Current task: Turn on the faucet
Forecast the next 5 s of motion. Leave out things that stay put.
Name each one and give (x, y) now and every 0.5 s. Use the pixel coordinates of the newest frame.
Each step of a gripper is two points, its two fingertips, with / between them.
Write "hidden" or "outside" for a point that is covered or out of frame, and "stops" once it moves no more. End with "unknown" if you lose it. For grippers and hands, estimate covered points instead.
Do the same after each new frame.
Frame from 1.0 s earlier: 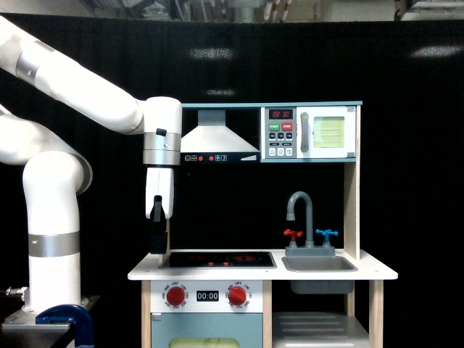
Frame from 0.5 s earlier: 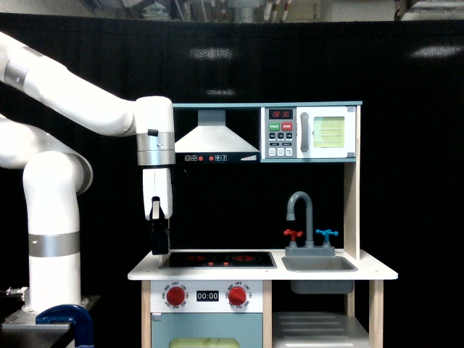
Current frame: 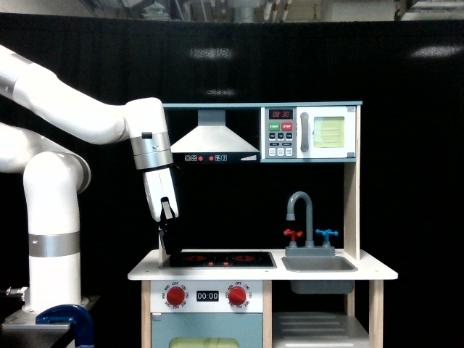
gripper: (168, 239)/(174, 247) (182, 232)/(205, 238) (199, 220)/(234, 227) (210, 219)/(247, 225) (214, 213)/(251, 217) (216, 207)/(253, 209) (217, 208)/(254, 210) (218, 212)/(255, 213) (226, 211)/(261, 213) (237, 213)/(270, 214) (244, 215)/(277, 216)

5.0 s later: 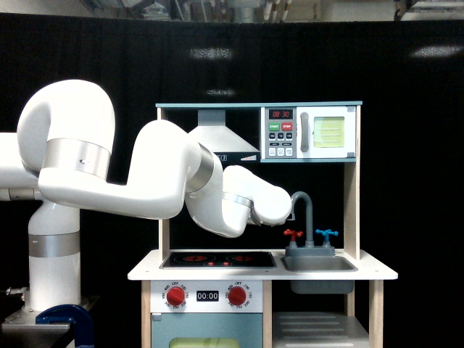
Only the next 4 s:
gray curved faucet spout: (302, 215) (302, 215) (303, 215) (306, 215) (309, 215) stops
gripper: (244, 215)/(277, 216) (254, 218)/(287, 219) (260, 218)/(293, 219) (272, 220)/(305, 221) (277, 220)/(310, 221) (262, 216)/(298, 217) (237, 215)/(276, 217) (222, 217)/(262, 218) (219, 213)/(259, 215)

